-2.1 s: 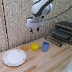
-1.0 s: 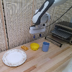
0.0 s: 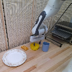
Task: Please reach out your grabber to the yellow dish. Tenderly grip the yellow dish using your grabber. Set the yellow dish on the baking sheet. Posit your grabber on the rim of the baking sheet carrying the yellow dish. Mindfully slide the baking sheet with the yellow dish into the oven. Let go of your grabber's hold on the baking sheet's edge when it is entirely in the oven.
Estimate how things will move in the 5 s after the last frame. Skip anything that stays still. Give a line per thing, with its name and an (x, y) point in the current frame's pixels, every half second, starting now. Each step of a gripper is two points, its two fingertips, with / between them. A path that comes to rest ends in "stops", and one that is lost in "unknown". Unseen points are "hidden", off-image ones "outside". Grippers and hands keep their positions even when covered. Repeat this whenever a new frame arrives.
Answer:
yellow bowl: (35, 46) (35, 46) (34, 46) (34, 40) (36, 34) (40, 30) (44, 29) (49, 28) (53, 29) (57, 29) (60, 29)
gripper: (40, 44)/(35, 45) (40, 45)/(35, 47) (38, 45)/(37, 46) (39, 40)/(39, 40) (41, 33)/(41, 33) (44, 29)/(44, 29) (48, 29)/(48, 29) (53, 29)/(53, 29) (58, 30)/(58, 30) (62, 30)/(61, 30) (65, 30)/(65, 30)

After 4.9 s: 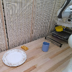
yellow bowl: (59, 29) (60, 30) (61, 30) (60, 32) stops
gripper: (64, 30)/(64, 30) (65, 31)/(65, 31) (66, 31)/(65, 31) (66, 32)/(63, 31) (66, 27)/(60, 26) (66, 23)/(60, 22) (66, 20)/(59, 20) (66, 17)/(59, 17) (66, 16)/(59, 17) (68, 15)/(61, 18) (67, 15)/(60, 19)

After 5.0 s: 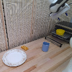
gripper: (67, 15)/(60, 19) (66, 16)/(60, 21) (64, 17)/(59, 22) (59, 19)/(55, 24) (54, 24)/(51, 29) (53, 28)/(51, 33) (55, 31)/(53, 36) (57, 33)/(54, 38) (59, 34)/(56, 39) (58, 36)/(57, 39) (58, 36)/(58, 36)

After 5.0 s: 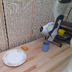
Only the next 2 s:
yellow bowl: (61, 32) (61, 31) (63, 31) (65, 30) (66, 30)
grey ridged baking sheet: (62, 33) (63, 32) (64, 32) (67, 31) (68, 31)
gripper: (58, 36)/(58, 36) (59, 34)/(58, 34) (60, 34)/(60, 35) (63, 33)/(63, 34) (64, 33)/(64, 33)

